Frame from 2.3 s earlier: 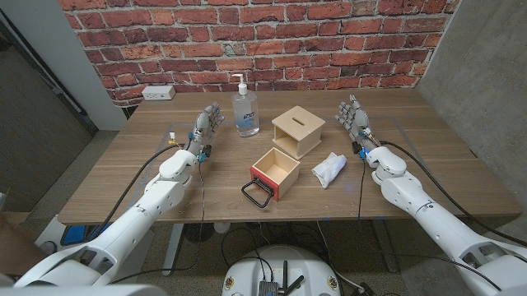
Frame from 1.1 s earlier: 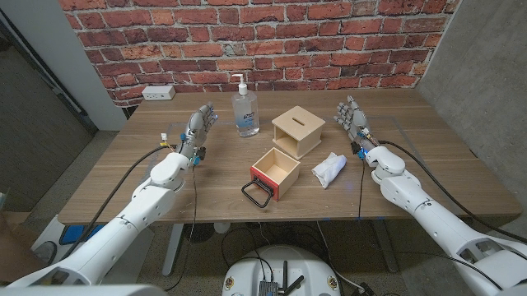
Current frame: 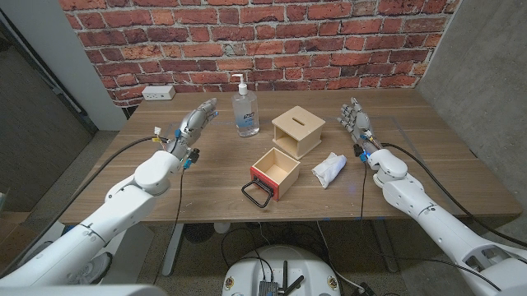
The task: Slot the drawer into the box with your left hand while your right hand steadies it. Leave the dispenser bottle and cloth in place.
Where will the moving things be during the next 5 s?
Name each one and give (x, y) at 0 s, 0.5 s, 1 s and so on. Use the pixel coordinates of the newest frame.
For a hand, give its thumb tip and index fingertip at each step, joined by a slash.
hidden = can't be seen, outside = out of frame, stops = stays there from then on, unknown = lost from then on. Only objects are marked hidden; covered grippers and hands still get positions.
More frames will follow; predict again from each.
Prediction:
left robot hand: (217, 113)/(216, 99) (227, 112)/(227, 100) (237, 112)/(239, 102) (247, 121)/(251, 107) (258, 133)/(263, 116) (262, 146)/(269, 126) (259, 158)/(272, 137) (256, 167)/(274, 145) (257, 174)/(276, 153) (258, 181)/(279, 160) (262, 184)/(281, 167)

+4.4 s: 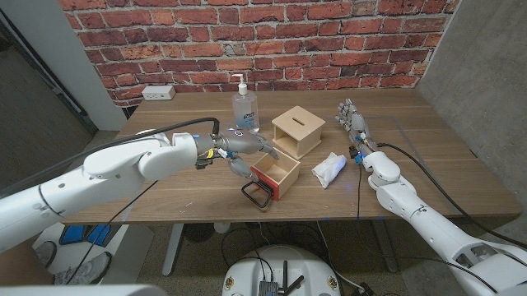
left robot hand: (257, 180)/(278, 159) (261, 183)/(280, 165) (265, 187)/(282, 172) (267, 188)/(281, 174) (268, 188)/(279, 176) (267, 188)/(278, 179) (267, 187)/(275, 180) (266, 183)/(274, 180) (267, 182)/(273, 179) (267, 181)/(273, 178) (265, 178)/(272, 174)

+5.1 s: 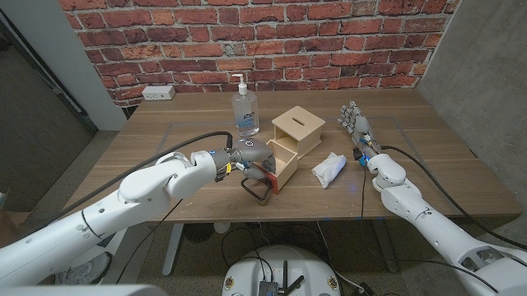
wooden drawer with red front and black handle: (273, 167) (272, 164) (270, 160) (269, 157) (268, 153) stops
left robot hand: (265, 177)/(272, 173) (263, 173)/(271, 169) (262, 168)/(269, 165) (260, 164)/(268, 161) (258, 160)/(266, 156) (257, 156)/(265, 153) (257, 154)/(266, 151) stops

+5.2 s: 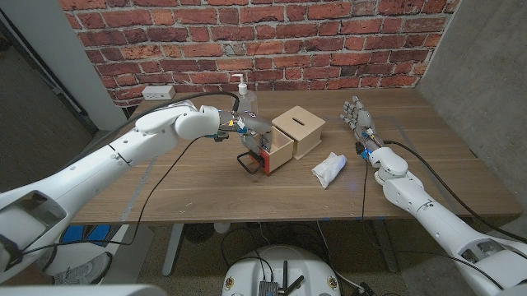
wooden drawer with red front and black handle: (269, 150) (270, 150) (272, 149) (273, 148) (274, 148) (276, 147) (278, 145) stops
left robot hand: (260, 153)/(268, 150) (261, 152)/(269, 149) (263, 151)/(271, 148) (264, 151)/(272, 148) (266, 151)/(274, 148) (268, 151)/(276, 148) (270, 150)/(278, 147) (273, 151)/(281, 146) (275, 152)/(283, 147) (276, 155)/(285, 147) (278, 155)/(288, 142)

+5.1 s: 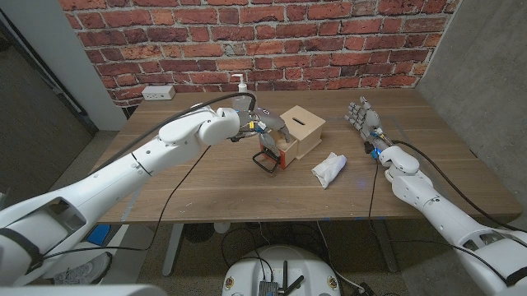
left robot hand: (278, 155)/(289, 141) (283, 147)/(291, 134) (290, 138)/(292, 125) (291, 136)/(290, 123) (286, 136)/(287, 124) (283, 139)/(284, 127) (281, 137)/(280, 124) (279, 137)/(277, 121) (276, 141)/(274, 117) (275, 146)/(279, 118) (275, 150)/(284, 121)
right robot hand: (362, 107)/(362, 97) (361, 105)/(362, 95) (355, 105)/(355, 94) (339, 113)/(342, 96) (335, 109)/(331, 97) (324, 104)/(325, 98) (315, 110)/(318, 101) (308, 117)/(312, 105) (303, 123)/(308, 109) (301, 128)/(303, 114) (301, 132)/(303, 117)

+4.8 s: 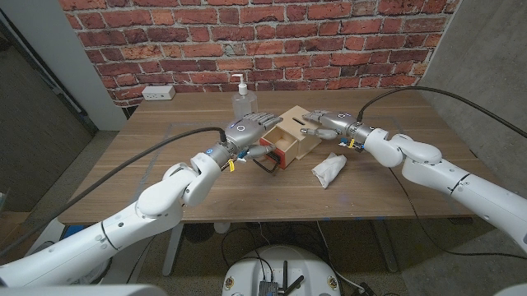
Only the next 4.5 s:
left robot hand: (275, 148)/(282, 119) (276, 153)/(286, 123) (276, 154)/(289, 125) (277, 156)/(290, 128) (277, 157)/(292, 131) (277, 158)/(294, 132) (277, 156)/(295, 130) stops

